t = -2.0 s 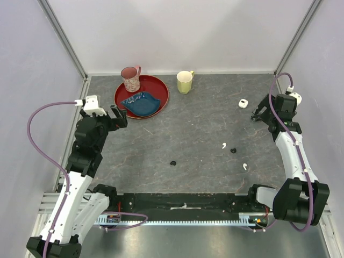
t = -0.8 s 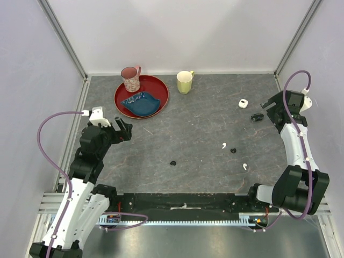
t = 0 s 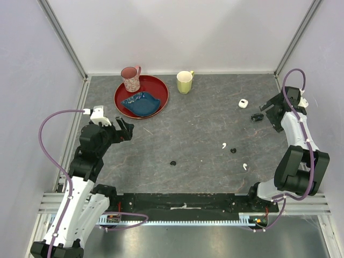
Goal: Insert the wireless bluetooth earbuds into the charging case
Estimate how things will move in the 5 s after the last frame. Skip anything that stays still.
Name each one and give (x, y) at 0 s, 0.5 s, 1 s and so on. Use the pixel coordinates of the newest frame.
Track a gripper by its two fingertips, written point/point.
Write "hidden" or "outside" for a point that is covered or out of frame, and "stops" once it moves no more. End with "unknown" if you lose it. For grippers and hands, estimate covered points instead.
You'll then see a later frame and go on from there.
robot's right gripper: (264, 112)/(274, 126) (263, 113)/(273, 127) (263, 110)/(273, 125) (260, 115)/(267, 130) (262, 109)/(268, 123) (262, 110)/(268, 122) (258, 109)/(264, 121) (258, 112)/(263, 121) (258, 113)/(262, 120) stops

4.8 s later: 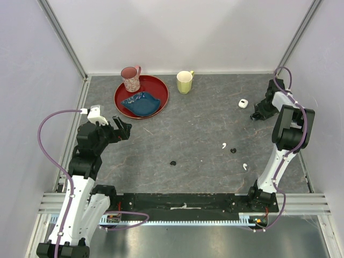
black charging case: (256, 116) (249, 118) (241, 119) (219, 114) (204, 119) (198, 121) (196, 123) stops
robot's left gripper: (114, 127)/(130, 124) (114, 127)/(130, 124) (121, 129)/(135, 126) (149, 129)/(162, 131) (172, 130)/(185, 134) (185, 124)/(198, 128) (190, 123)/(201, 126) (192, 124)/(201, 127) (194, 122)/(201, 124) stops
robot's right gripper: (257, 112)/(261, 119) (254, 114)/(257, 120) (241, 116)/(245, 121) (220, 108)/(223, 113) (204, 114)/(207, 119) (198, 118)/(200, 123) (196, 117)/(198, 123) (196, 116)/(198, 122) (196, 117)/(198, 122) (195, 117)/(197, 122) (193, 117)/(198, 126)

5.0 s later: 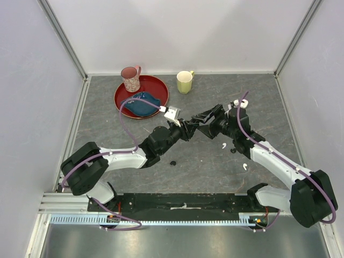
black charging case: (195, 122) (190, 126) (186, 130) (183, 133) stops
robot's left gripper: (195, 122)/(198, 123) (176, 123)/(179, 126) (182, 133)/(183, 137) (182, 134)/(183, 137) (182, 134)/(183, 138) (181, 130)/(184, 137) (177, 132)/(180, 140) (179, 136)/(182, 142) (178, 132)/(181, 138) (182, 133)/(184, 137) (183, 132)/(185, 135)
robot's right gripper: (193, 117)/(197, 127) (183, 120)/(191, 128) (182, 127)/(187, 135) (182, 130)/(185, 137) (182, 132)/(183, 137) (182, 132)/(183, 138) (182, 128)/(182, 133) stops

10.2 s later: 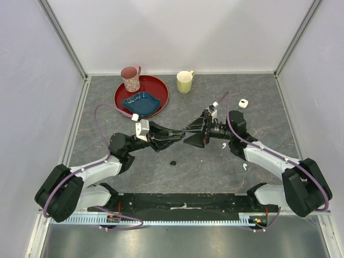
black charging case: (177, 134) (177, 134) (177, 134) (177, 134) (177, 133) (177, 132) (178, 131) (177, 133) (171, 132) stops
robot's right gripper: (182, 131)/(184, 141) (184, 128)/(183, 138) (181, 134)/(180, 140) (179, 133)/(179, 139) (179, 132)/(178, 137) (179, 130)/(178, 136) (179, 130)/(178, 136) (180, 129)/(178, 139) (184, 125)/(192, 129) (182, 135)/(192, 131) (176, 137)/(186, 132)

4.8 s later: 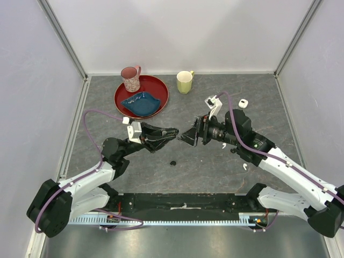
black charging case: (170, 133) (171, 134) (171, 134) (171, 134) (171, 134) (169, 132) (167, 126) (167, 128) stops
robot's right gripper: (178, 137)/(188, 132) (176, 137)/(186, 132) (175, 137)/(185, 133) (175, 135)/(185, 131) (174, 132)/(184, 128) (194, 111)/(208, 110) (229, 128)/(244, 136) (233, 147)/(240, 153) (233, 149)/(238, 154) stops

